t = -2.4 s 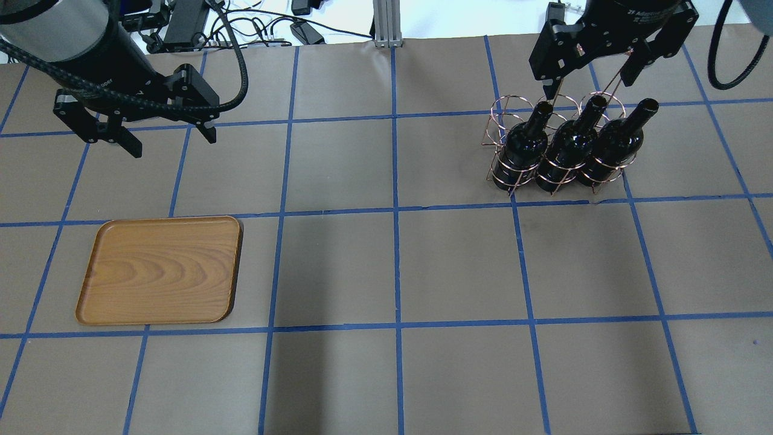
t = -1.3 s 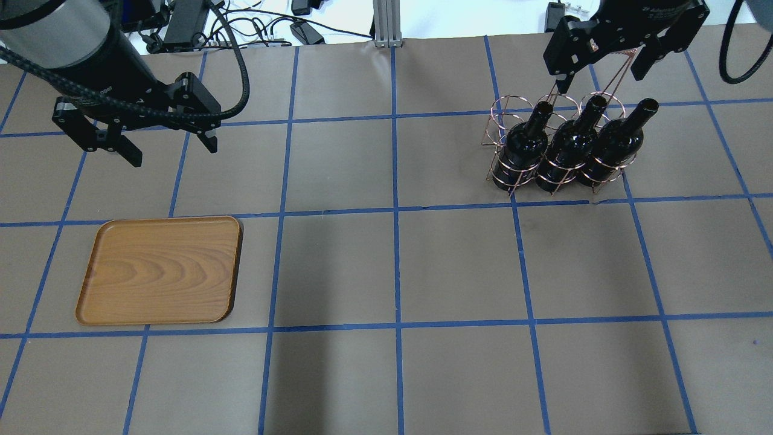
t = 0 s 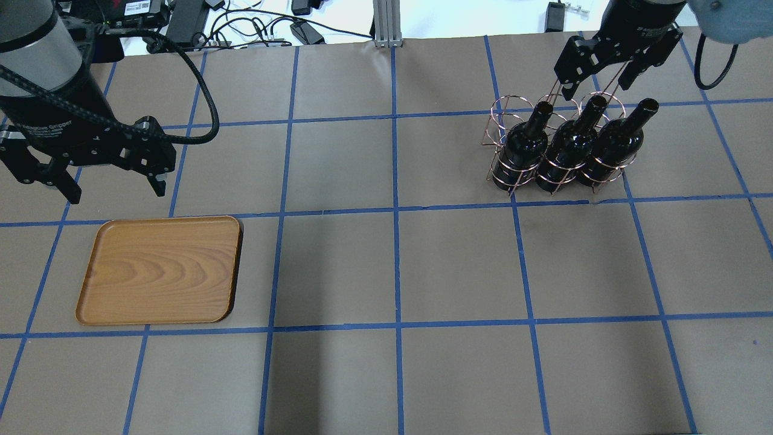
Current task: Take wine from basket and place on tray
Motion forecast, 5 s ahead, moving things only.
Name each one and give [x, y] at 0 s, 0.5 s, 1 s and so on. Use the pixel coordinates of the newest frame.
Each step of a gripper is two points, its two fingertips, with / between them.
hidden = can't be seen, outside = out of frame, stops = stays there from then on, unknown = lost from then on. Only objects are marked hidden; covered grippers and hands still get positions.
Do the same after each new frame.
dark wine bottle: [571, 146] [571, 146] [571, 146] [571, 146] [571, 146] [574, 141] [576, 135] [578, 128] [528, 140] [426, 168] [375, 182]
robot's right gripper: [568, 94]/[621, 85] [570, 104]/[617, 95] [573, 108]/[619, 101] [569, 112]/[613, 107] [578, 117]/[600, 114] [582, 115]/[600, 112] [617, 81]/[638, 77] [652, 63]/[680, 59] [513, 108]/[541, 107] [381, 142]/[404, 141] [361, 155]/[381, 154]

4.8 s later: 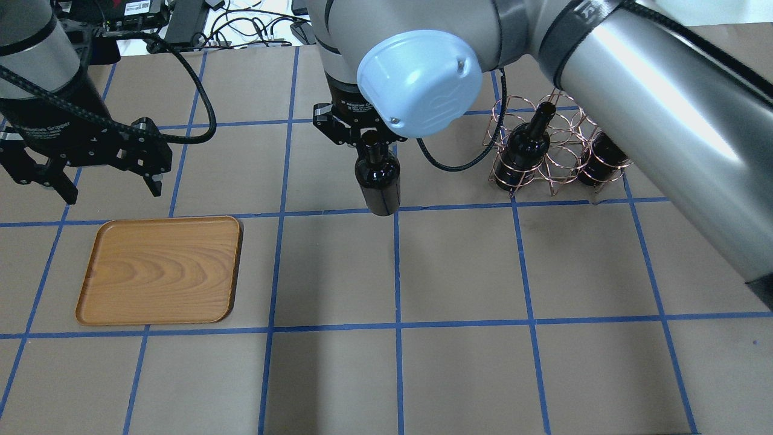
dark wine bottle: [378, 179] [372, 186] [367, 195] [365, 198] [365, 198] [365, 198] [365, 198] [365, 198] [365, 198] [364, 199] [359, 204]
robot's left gripper: [81, 199]/[158, 192] [82, 198]/[159, 191] [89, 199]/[165, 190] [105, 199]/[180, 188] [136, 182]/[205, 169] [192, 149]/[255, 136] [275, 136]/[331, 119] [318, 149]/[371, 137] [333, 164]/[385, 154] [346, 172]/[379, 166] [347, 174]/[366, 172]
robot's right gripper: [364, 151]/[385, 150] [357, 162]/[377, 161] [350, 177]/[369, 176] [343, 176]/[374, 174] [364, 129]/[425, 124] [501, 79]/[570, 67] [567, 82]/[636, 62] [569, 87]/[638, 67] stops

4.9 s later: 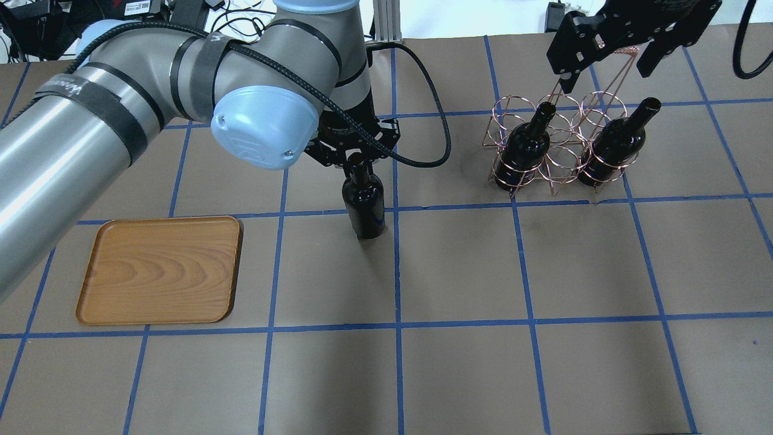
dark wine bottle: [364, 202] [323, 218] [225, 235] [189, 249] [153, 263] [117, 277] [114, 267] [125, 261] stops
robot's left gripper: [349, 174]/[368, 171] [311, 185]/[332, 184] [190, 201]/[212, 202] [104, 233]/[126, 234] [69, 245]/[91, 245] [60, 247]/[82, 247] [58, 237]/[78, 237] [72, 236]/[90, 235] [73, 229]/[93, 228] [36, 217]/[91, 213] [55, 164]/[123, 150]
robot's right gripper: [566, 87]/[638, 72] [561, 83]/[633, 70] [552, 66]/[623, 53] [545, 86]/[613, 72] [546, 92]/[614, 77] [550, 92]/[619, 76] [554, 96]/[624, 80] stops

